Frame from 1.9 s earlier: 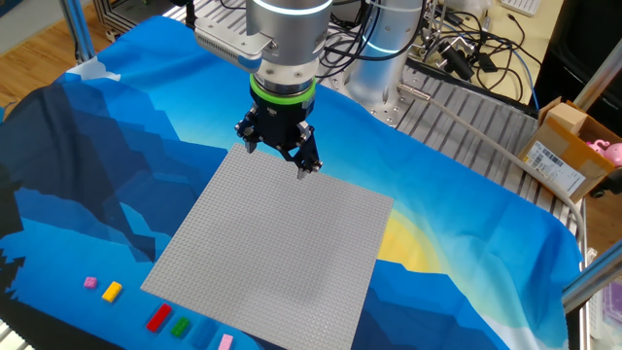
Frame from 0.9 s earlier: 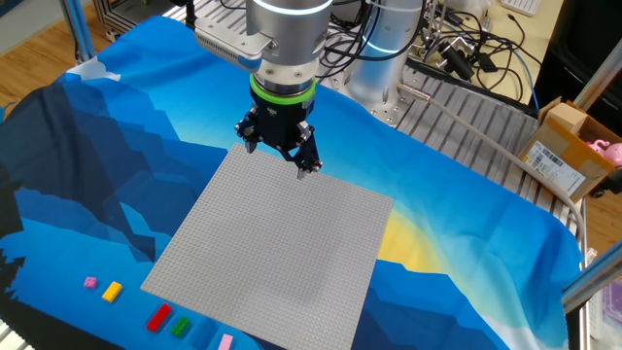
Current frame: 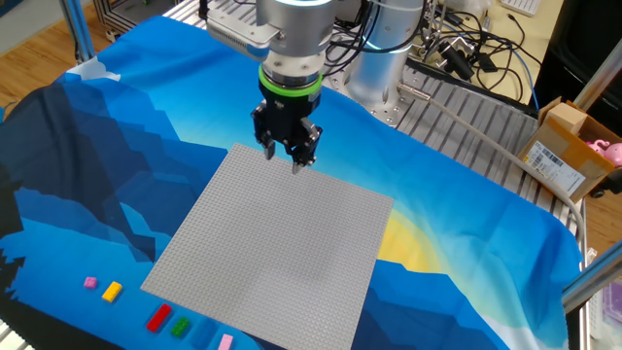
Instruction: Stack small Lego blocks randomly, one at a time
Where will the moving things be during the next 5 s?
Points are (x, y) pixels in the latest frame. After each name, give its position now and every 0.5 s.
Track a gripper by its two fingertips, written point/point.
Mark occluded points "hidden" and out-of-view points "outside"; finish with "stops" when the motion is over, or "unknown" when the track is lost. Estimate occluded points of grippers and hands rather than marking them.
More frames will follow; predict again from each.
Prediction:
gripper: (296, 169)/(273, 156) (283, 168)/(282, 167) (267, 185)/(267, 185) (241, 212)/(241, 212) (216, 235)/(216, 235) (216, 236)/(216, 236) (216, 241)/(211, 238) (222, 247)/(203, 235) (223, 244)/(204, 233) (199, 270)/(179, 258) (181, 284)/(161, 273)

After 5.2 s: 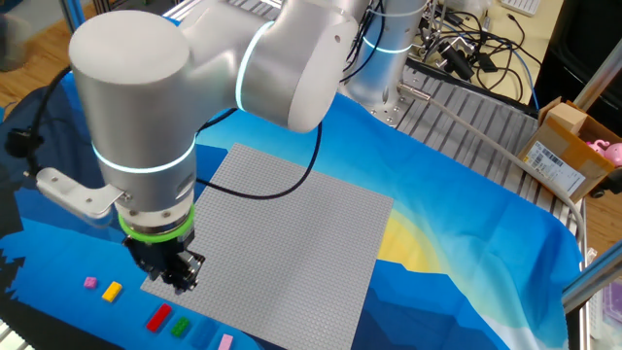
red Lego brick: (158, 317) (158, 317) (158, 317) (158, 317) (158, 317) (158, 317) (158, 317) (158, 317) (159, 317) (166, 309) (184, 286)
gripper: (178, 288)/(158, 277) (177, 291)/(158, 280) (180, 288)/(161, 276) (179, 289)/(159, 278) (176, 305)/(156, 294) (170, 321)/(151, 310) (166, 320)/(147, 310) (168, 323)/(149, 313) (164, 323)/(155, 318) (163, 317)/(156, 314) (187, 288)/(181, 285)

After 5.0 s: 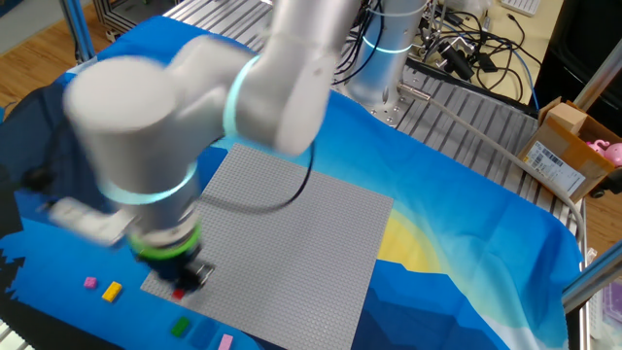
red Lego brick: (184, 286) (199, 276) (202, 276) stops
gripper: (187, 288)/(181, 285) (202, 279)/(196, 276) (205, 279)/(199, 277) (206, 282)/(199, 279) (207, 282)/(200, 279) (206, 282)/(200, 280) (207, 282)/(200, 279) (208, 283)/(199, 279) (207, 278)/(197, 274) (205, 275)/(204, 275) (204, 279)/(204, 279)

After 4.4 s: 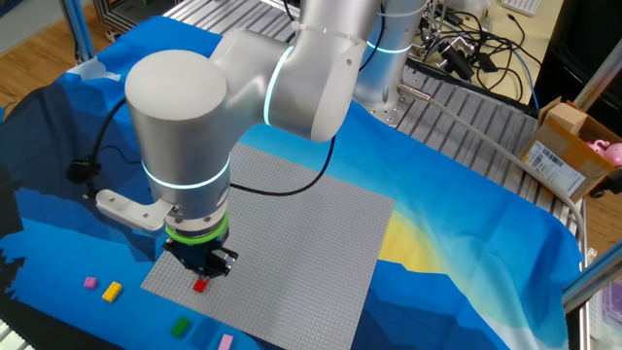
blue Lego brick: (204, 333) (204, 333) (204, 333) (204, 333) (204, 333) (204, 333) (204, 333) (204, 333) (204, 333) (208, 318) (214, 299)
gripper: (205, 275)/(203, 275) (204, 279)/(204, 279) (202, 278)/(202, 278) (195, 294)/(186, 290) (192, 317)/(173, 307) (204, 323)/(185, 312) (212, 335)/(193, 323) (209, 337)/(200, 331) (207, 333)/(200, 328) (216, 313)/(209, 310) (222, 291)/(215, 288)

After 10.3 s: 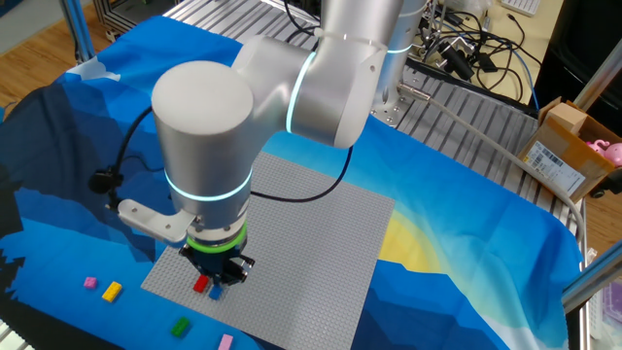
gripper: (222, 283)/(216, 280) (221, 281)/(218, 280) (220, 281)/(218, 280) (220, 281)/(218, 280) (220, 281)/(218, 280) (220, 267)/(220, 267) (219, 276)/(219, 276) (221, 281)/(221, 281) (219, 279)/(219, 279) (216, 290)/(216, 290) (218, 289)/(218, 289)

